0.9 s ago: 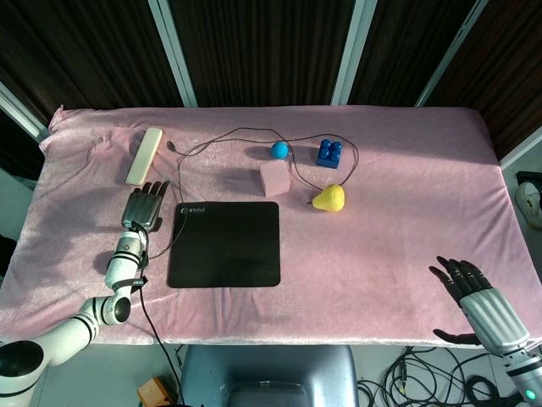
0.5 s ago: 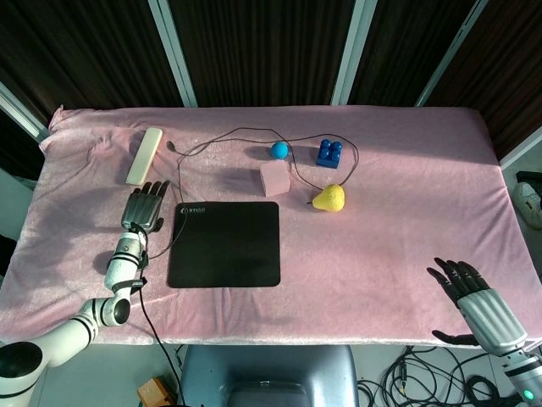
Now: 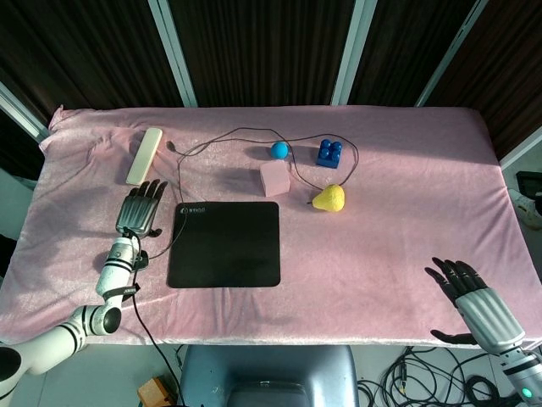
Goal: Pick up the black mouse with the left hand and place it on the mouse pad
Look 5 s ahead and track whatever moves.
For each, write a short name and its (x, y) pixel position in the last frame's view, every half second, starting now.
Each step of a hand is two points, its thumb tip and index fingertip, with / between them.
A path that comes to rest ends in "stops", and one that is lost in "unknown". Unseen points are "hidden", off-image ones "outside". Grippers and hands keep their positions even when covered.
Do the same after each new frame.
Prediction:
black wired mouse: (128, 263) (128, 263) (128, 263) (128, 263) (128, 263) (126, 262) (129, 260) (158, 259) (208, 259) (212, 261) (213, 258)
left robot hand: (161, 230)/(167, 181) (155, 248)/(160, 196) (143, 273)/(150, 220) (146, 275)/(152, 224) (141, 274)/(147, 232) (135, 272)/(138, 239) (137, 271)/(139, 241) (163, 272)/(168, 241) (211, 272)/(221, 242) (216, 272)/(227, 239) (209, 274)/(222, 234)
right robot hand: (430, 332)/(425, 269) (429, 332)/(422, 269) (428, 332)/(420, 270) (428, 333)/(420, 270) (428, 334)/(419, 270) (428, 334)/(419, 271) (427, 334)/(419, 271) (428, 334)/(420, 271) (428, 337)/(419, 274) stops

